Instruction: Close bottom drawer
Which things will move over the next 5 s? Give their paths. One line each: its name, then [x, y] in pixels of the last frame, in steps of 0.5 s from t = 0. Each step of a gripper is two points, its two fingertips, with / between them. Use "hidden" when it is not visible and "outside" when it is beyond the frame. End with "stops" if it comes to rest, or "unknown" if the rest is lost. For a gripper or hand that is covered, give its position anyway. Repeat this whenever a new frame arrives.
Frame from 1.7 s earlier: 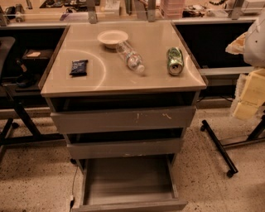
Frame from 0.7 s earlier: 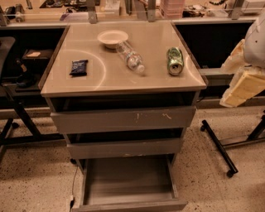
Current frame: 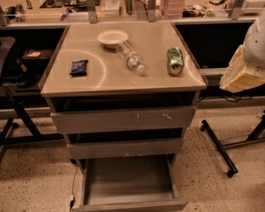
robot gripper: [220, 84]/[221, 87] [220, 98]/[221, 101] [219, 125]/[220, 129] [218, 160]/[219, 164] [216, 174]/[218, 179] [204, 203]/[206, 204] [198, 210]/[199, 210] [192, 210]/[194, 210] [184, 210]/[186, 210] [174, 210]/[176, 210] [169, 210]/[170, 210]

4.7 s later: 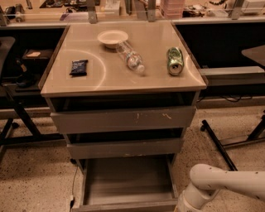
robot gripper: [171, 210]/[172, 210] [168, 210]/[169, 210] [165, 210]/[166, 210] [162, 210]/[164, 210] [160, 210]/[161, 210] [157, 210]/[159, 210] [155, 210]/[157, 210] stops

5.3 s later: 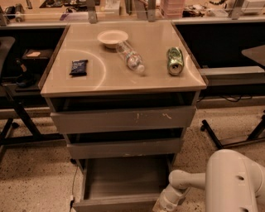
gray bottom drawer: [128, 177] [128, 171] [128, 169] [128, 169] [128, 169] [128, 169] [128, 169] [128, 167] [128, 166] [127, 164] [127, 161]
robot gripper: [153, 210]/[156, 210] [155, 200]/[160, 210] [155, 202]/[159, 210] [154, 210]/[156, 210] [154, 210]/[155, 210] [155, 207]/[156, 209] [155, 202]/[156, 204] [155, 196]/[156, 198] [155, 193]/[155, 195] [155, 191]/[155, 196] [159, 185]/[155, 201]

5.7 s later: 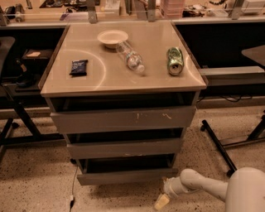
gray bottom drawer: [127, 156] [127, 154] [127, 153] [127, 153] [127, 153] [127, 153] [127, 153] [127, 153] [126, 149] stops
robot gripper: [163, 178]/[156, 208] [161, 180]/[155, 206] [157, 186]/[154, 201] [155, 183]/[153, 193] [152, 179]/[151, 185] [150, 177]/[151, 179] [150, 177]/[151, 179] [151, 175]/[149, 182] [157, 166]/[148, 193] [163, 167]/[150, 195] [197, 175]/[177, 199]

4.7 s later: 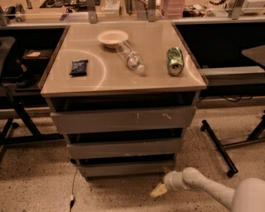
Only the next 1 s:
robot gripper: [164, 167]/[151, 195] [210, 180]/[186, 200] [251, 193]/[215, 205]

